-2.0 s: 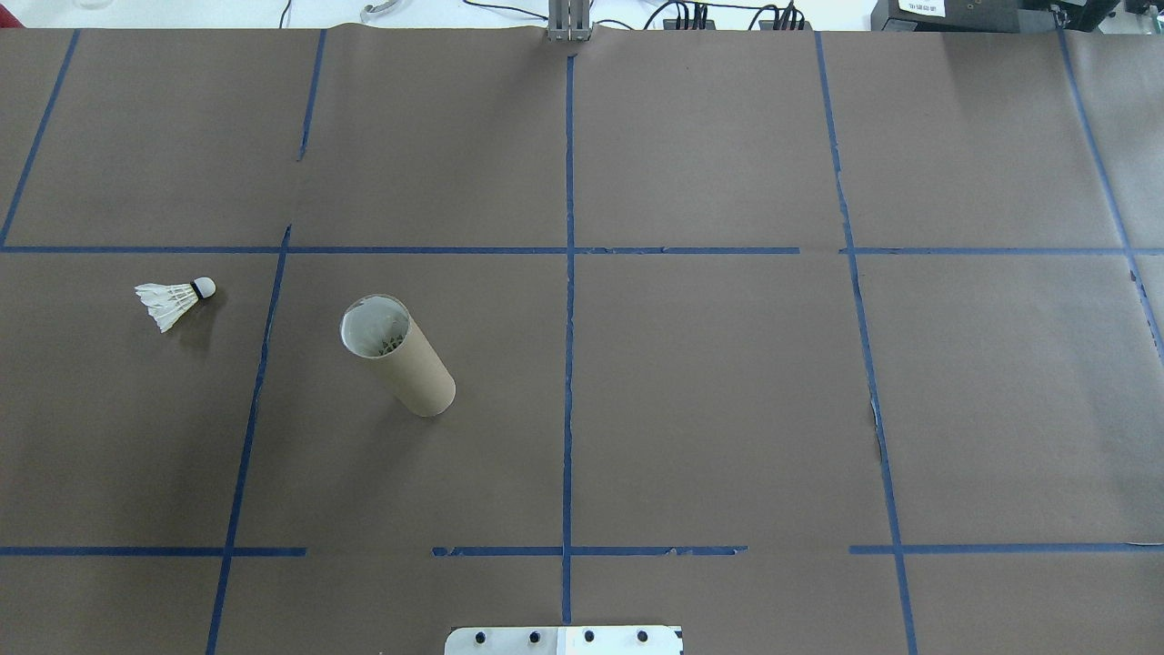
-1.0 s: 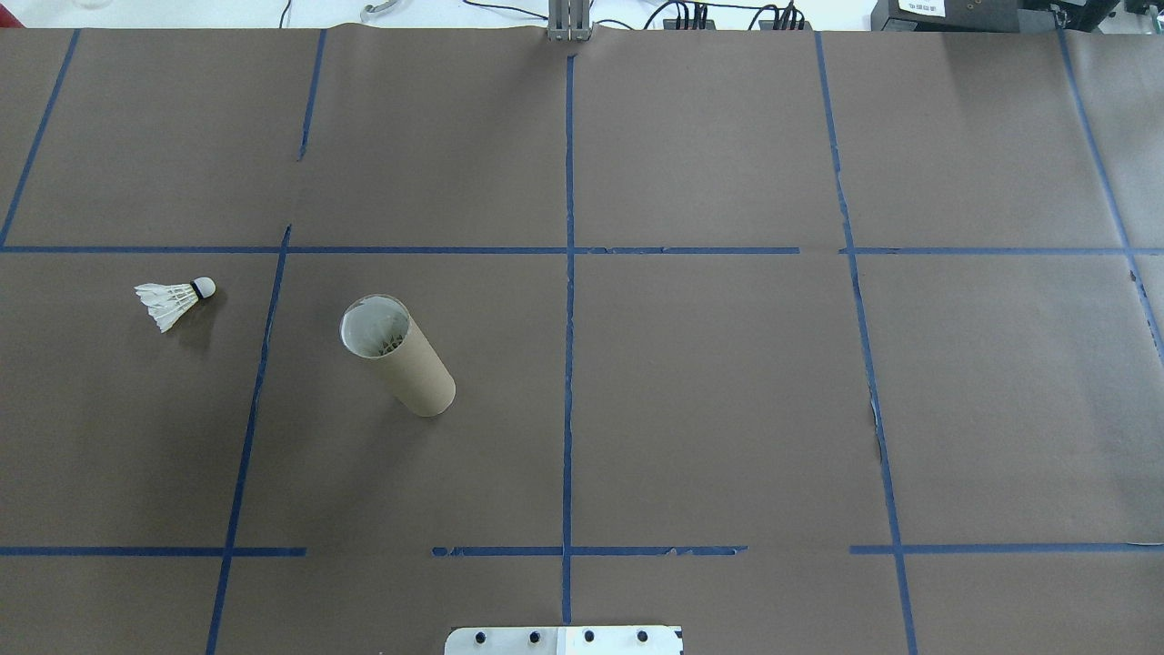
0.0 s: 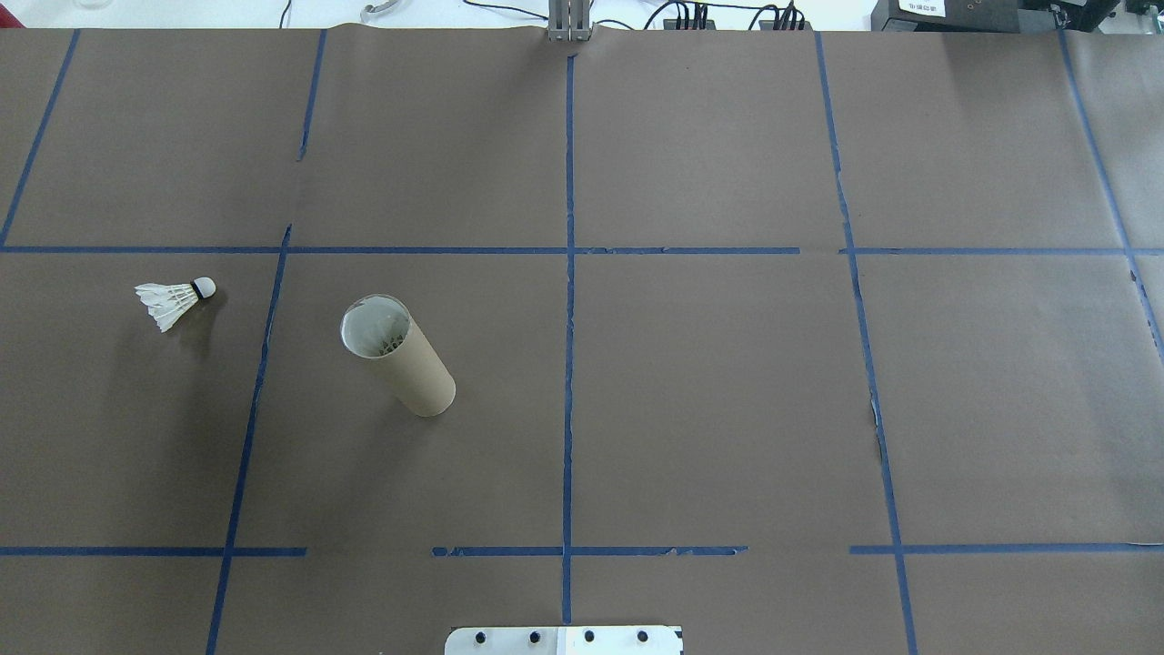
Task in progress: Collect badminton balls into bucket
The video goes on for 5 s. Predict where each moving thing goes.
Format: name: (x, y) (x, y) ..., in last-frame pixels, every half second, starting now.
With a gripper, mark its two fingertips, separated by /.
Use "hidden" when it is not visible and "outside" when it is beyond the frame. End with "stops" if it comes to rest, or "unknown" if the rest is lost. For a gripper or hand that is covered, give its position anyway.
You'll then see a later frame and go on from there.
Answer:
white feather shuttlecock: (175, 300) (175, 300) (175, 300) (175, 300) (175, 300) (178, 298) (184, 297) (173, 267) (148, 231) (153, 230) (250, 262)
black robot gripper: outside (30, 212)/(5, 247) (105, 233)/(66, 274) (156, 251)/(124, 296) (181, 268)/(151, 303) (181, 279)/(158, 295) (184, 281)/(162, 292) (180, 251)/(160, 257) (167, 217)/(147, 220) (183, 216)/(160, 218) (283, 249)/(259, 251)

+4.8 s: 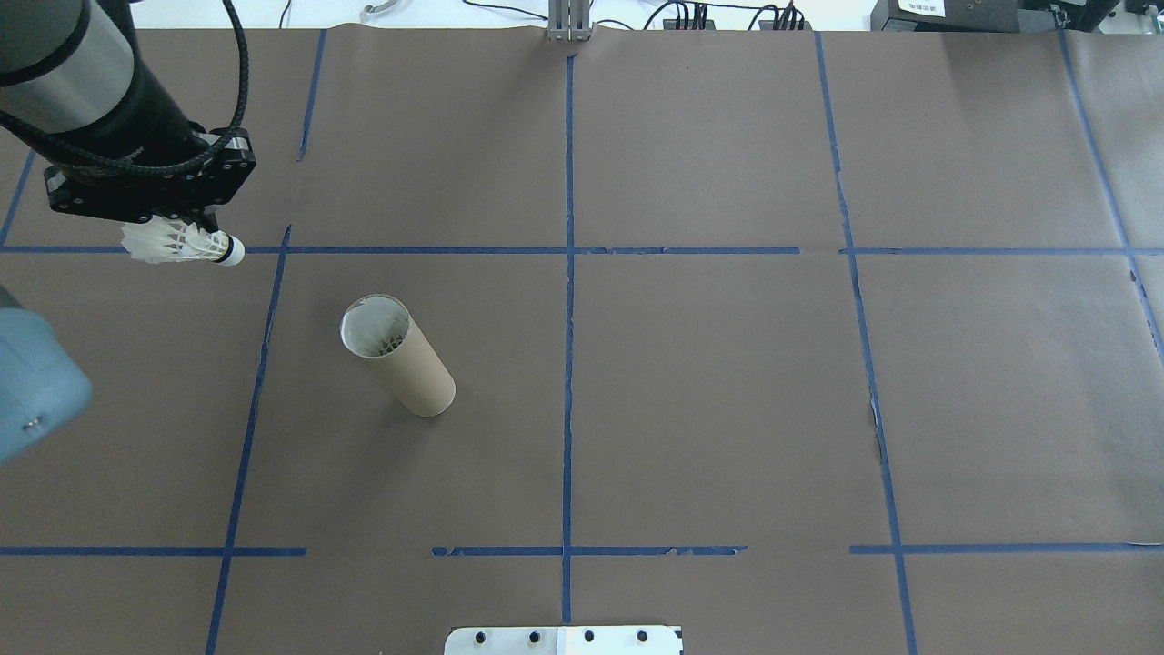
white feather shuttlecock: (178, 242) (330, 285) (366, 304) (374, 313) (373, 313) (375, 318) stops
black robot gripper: (215, 227)/(189, 229) (358, 273)/(336, 275) (387, 294)/(365, 296) (390, 304)/(369, 306) (389, 304)/(367, 306) (393, 304)/(361, 306) (406, 287)/(334, 289) (378, 227)/(270, 231) (271, 145)/(158, 144) outside outside

